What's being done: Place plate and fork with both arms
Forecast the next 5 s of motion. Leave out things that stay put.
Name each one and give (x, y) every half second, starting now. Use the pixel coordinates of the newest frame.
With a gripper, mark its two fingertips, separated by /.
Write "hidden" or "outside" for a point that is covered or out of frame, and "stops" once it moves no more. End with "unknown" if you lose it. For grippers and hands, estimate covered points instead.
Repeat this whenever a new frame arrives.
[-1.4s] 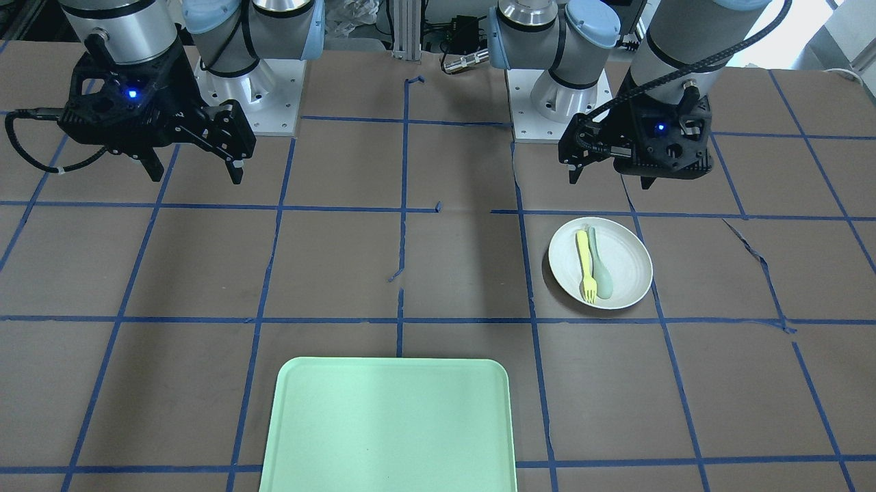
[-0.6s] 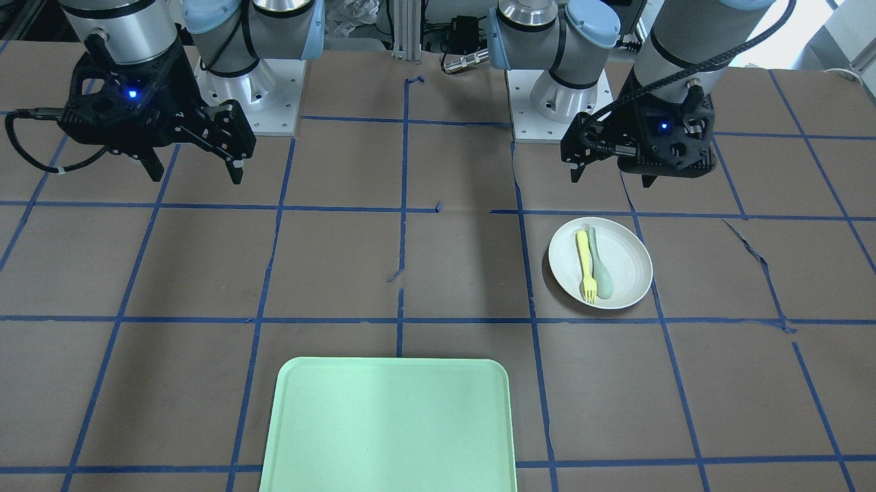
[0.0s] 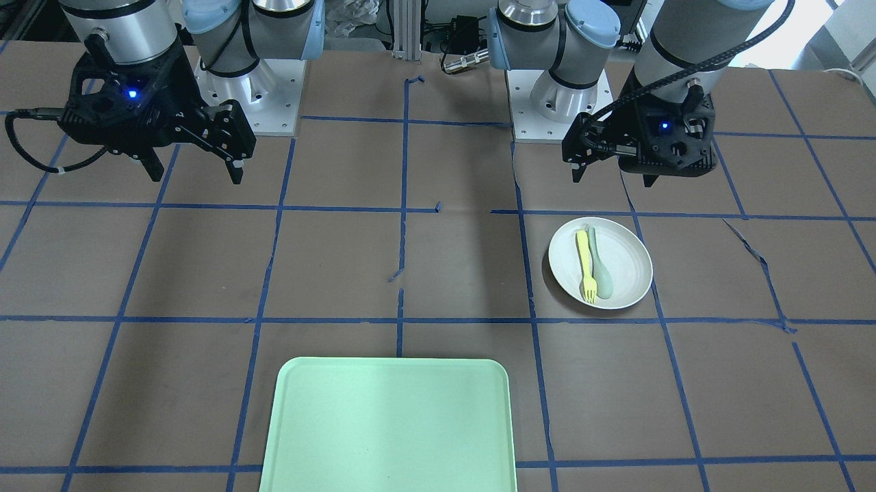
white round plate: (601, 262) (601, 262) (601, 262) (601, 262) (601, 262) (601, 262) (601, 262) (600, 263) (597, 266) (595, 269) (601, 286)
yellow plastic fork: (586, 267) (586, 267) (586, 267) (586, 267) (586, 267) (586, 267) (586, 267) (585, 267) (583, 270) (581, 273) (587, 292)
pale green spoon: (600, 265) (600, 265) (600, 265) (600, 265) (600, 265) (600, 265) (600, 265) (599, 266) (596, 267) (595, 269) (601, 285)
robot's left gripper: (642, 183)/(577, 180) (641, 184)/(576, 180) (642, 186)/(578, 182) (671, 191)/(610, 192) (708, 204)/(650, 203) (718, 234)/(671, 229) (683, 256)/(644, 252) (657, 264)/(633, 261) (650, 265)/(630, 263) (633, 264)/(632, 264) (639, 266)/(637, 266)

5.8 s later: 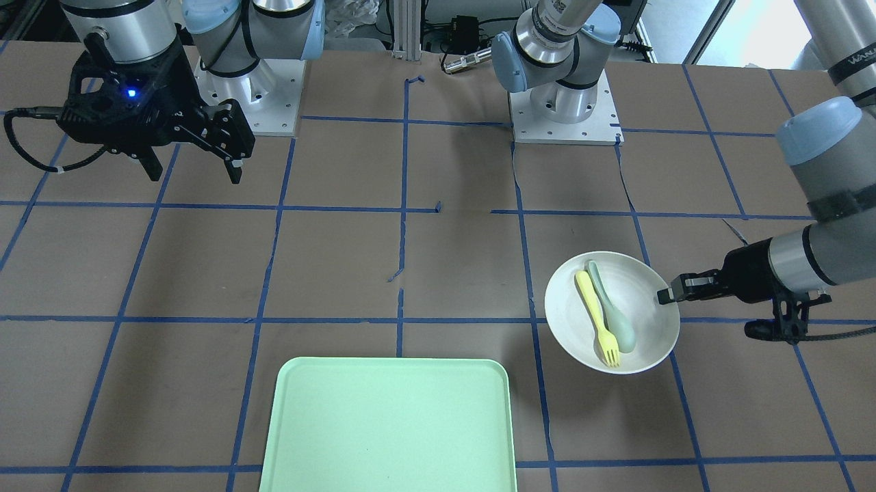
white round plate: (612, 312) (526, 364) (439, 416) (421, 421) (405, 424) (396, 426) stops
yellow plastic fork: (597, 320) (513, 370) (428, 420) (411, 425) (397, 429) stops
pale green spoon: (612, 310) (529, 360) (446, 411) (428, 415) (416, 418) stops
robot's left gripper: (661, 296)/(659, 296) (598, 365)/(596, 365) (502, 414)/(500, 413) (476, 428)/(474, 427) (465, 427)/(462, 426) (474, 429)/(443, 419) (543, 417)/(494, 404) (664, 360)/(603, 352) (678, 265)/(613, 258) (676, 229)/(610, 221) (654, 227)/(590, 218)
robot's right gripper: (235, 180)/(162, 177) (235, 180)/(162, 177) (235, 180)/(162, 177) (236, 179)/(162, 177) (236, 179)/(162, 177) (235, 179)/(162, 177) (235, 179)/(162, 177) (235, 196)/(161, 194) (283, 293)/(211, 299) (337, 400)/(274, 409) (385, 438)/(337, 446)

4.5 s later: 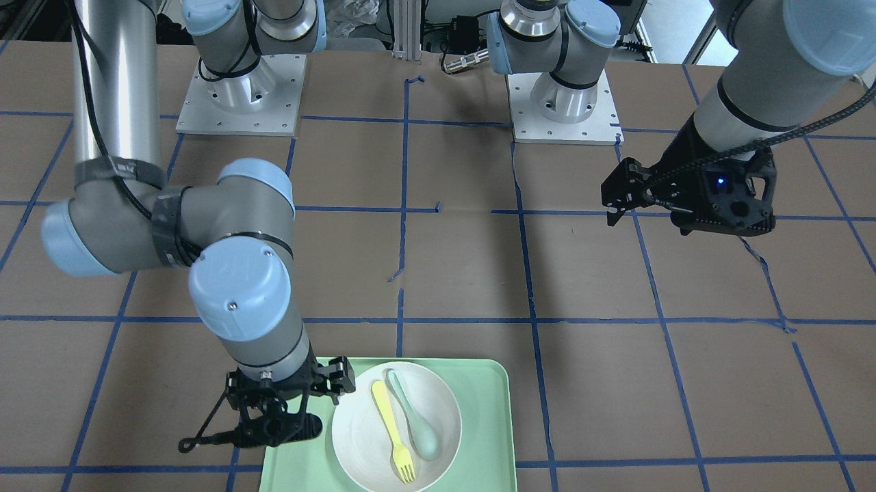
yellow plastic fork: (393, 432) (393, 432) (393, 432) (393, 432) (393, 432) (389, 433) (371, 436) (307, 442) (296, 439) stops
robot's left gripper: (677, 230)/(611, 222) (656, 226)/(591, 217) (645, 233)/(582, 224) (642, 234)/(580, 225) (644, 235)/(582, 227) (639, 232)/(578, 224) (640, 231)/(580, 222) (640, 229)/(580, 221) (638, 229)/(578, 221) (637, 228)/(577, 220) (646, 228)/(585, 221)
robot's right gripper: (334, 394)/(270, 403) (384, 437)/(333, 445) (395, 433)/(361, 439) (401, 423)/(371, 429) (399, 422)/(375, 427) (392, 422)/(381, 424) (380, 424)/(370, 425) (310, 433)/(299, 433) (304, 431)/(293, 430) (310, 426)/(286, 423) (302, 376)/(247, 372)

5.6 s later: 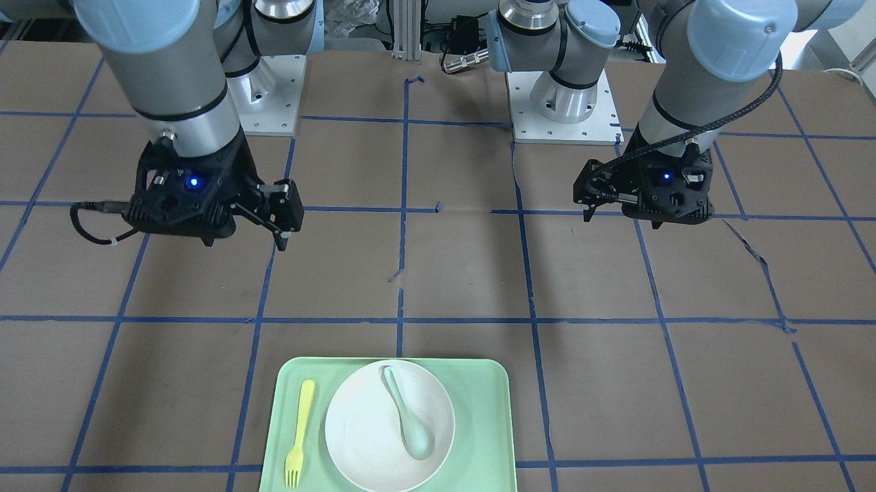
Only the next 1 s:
robot's right gripper: (282, 252)/(216, 247) (279, 198)/(208, 193) (266, 190)/(194, 185)

